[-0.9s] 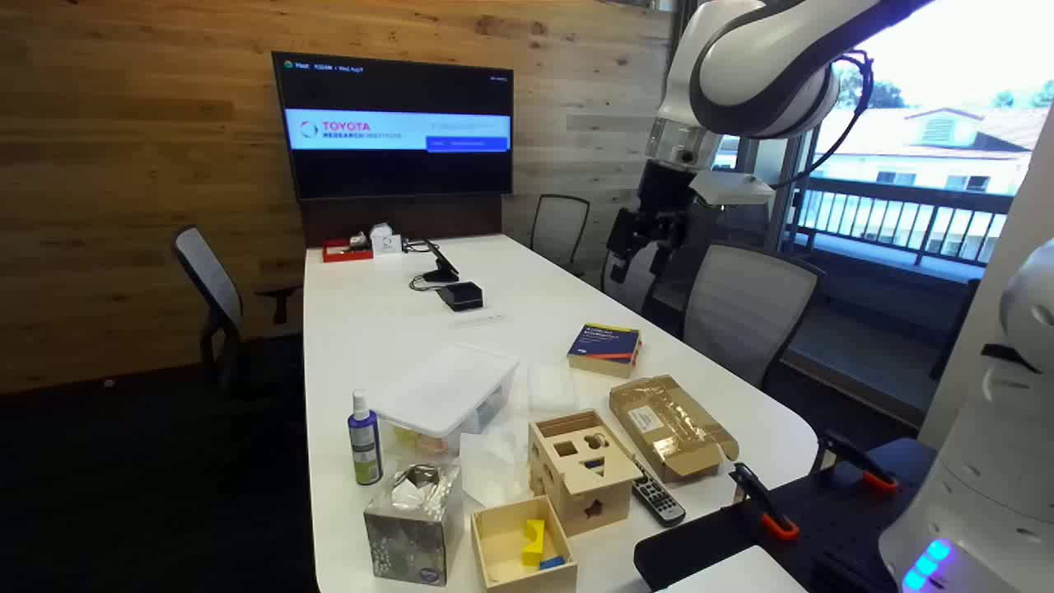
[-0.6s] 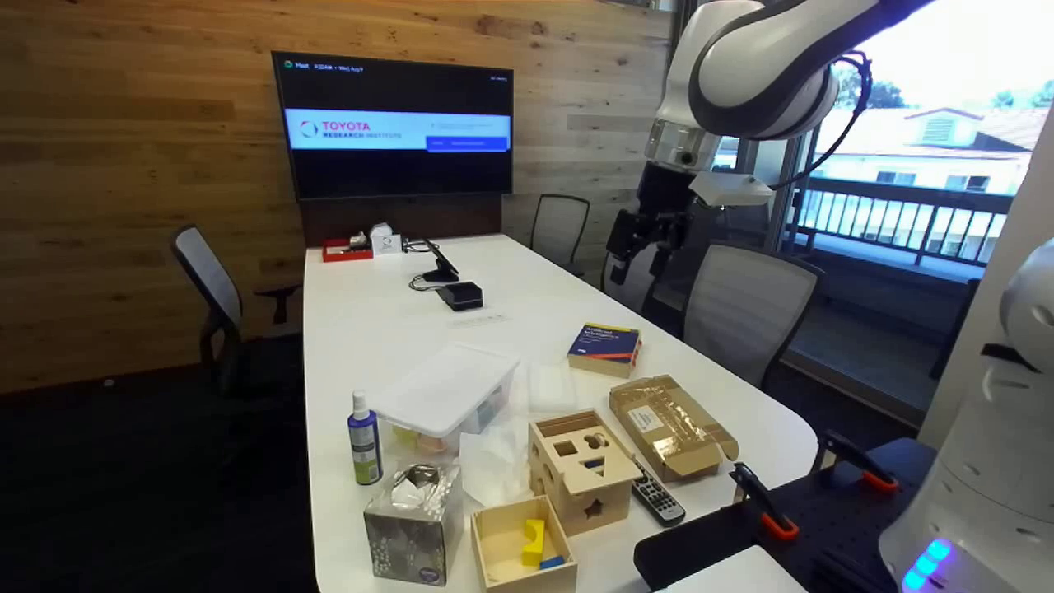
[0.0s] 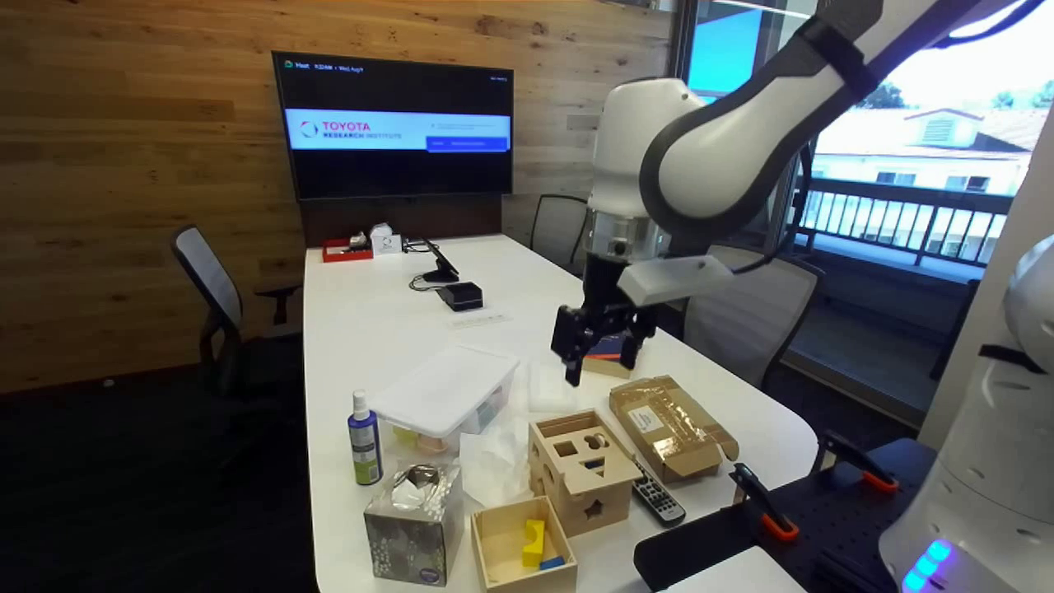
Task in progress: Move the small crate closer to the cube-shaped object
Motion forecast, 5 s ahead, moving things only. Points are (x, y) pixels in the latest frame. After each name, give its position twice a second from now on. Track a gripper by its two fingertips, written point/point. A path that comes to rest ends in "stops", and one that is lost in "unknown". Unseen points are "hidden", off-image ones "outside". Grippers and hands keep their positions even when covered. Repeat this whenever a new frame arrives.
small wooden crate: (524, 557) (524, 557) (524, 557) (524, 557) (520, 560) (518, 561) (512, 562) (498, 557) (493, 521) (514, 443) (534, 364)
yellow block: (534, 542) (534, 542) (534, 542) (534, 542) hidden hidden hidden (503, 548) (497, 515) (516, 439) (534, 363)
blue block: (552, 563) (552, 563) (552, 563) (552, 563) hidden hidden hidden (525, 567) (516, 552) hidden hidden
grey patterned tissue box: (413, 524) (413, 524) (413, 524) (413, 524) (413, 524) (413, 524) (406, 523) (392, 522) stops
gripper: (621, 364)/(572, 379) (610, 457)/(549, 473) (611, 488)/(554, 505) (579, 525)/(525, 540) (575, 568)/(519, 583) (570, 568)/(524, 581) (554, 571)/(541, 575) (541, 563)/(537, 564) (529, 525)/(525, 526) (533, 425)/(530, 426) (565, 360)/(562, 361)

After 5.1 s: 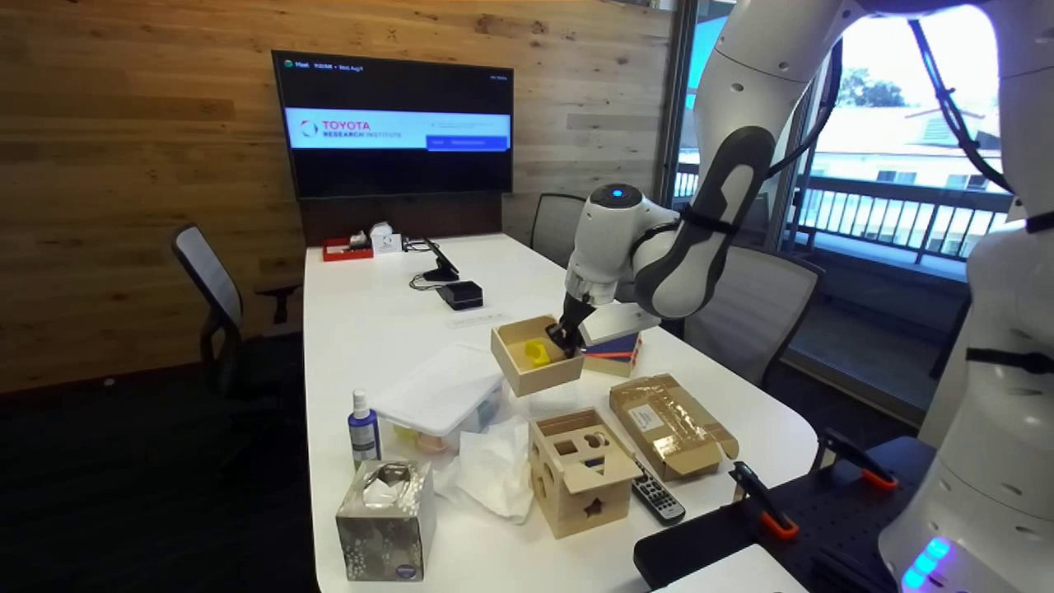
small wooden crate: (537, 354) (555, 357) (569, 361) (567, 379) (567, 394) (573, 405) (574, 410) stops
yellow block: (537, 352) (554, 356) (568, 362) (565, 380) (565, 397) (572, 408) stops
gripper: (569, 356)/(567, 357) (603, 376)/(601, 376) (597, 364)/(595, 364) (589, 392)/(586, 392) (597, 406)/(594, 406) (605, 421)/(602, 421) (606, 422)/(604, 422) (602, 421)/(599, 421) (602, 420)/(597, 420) (614, 416)/(588, 417) (606, 378)/(570, 381)

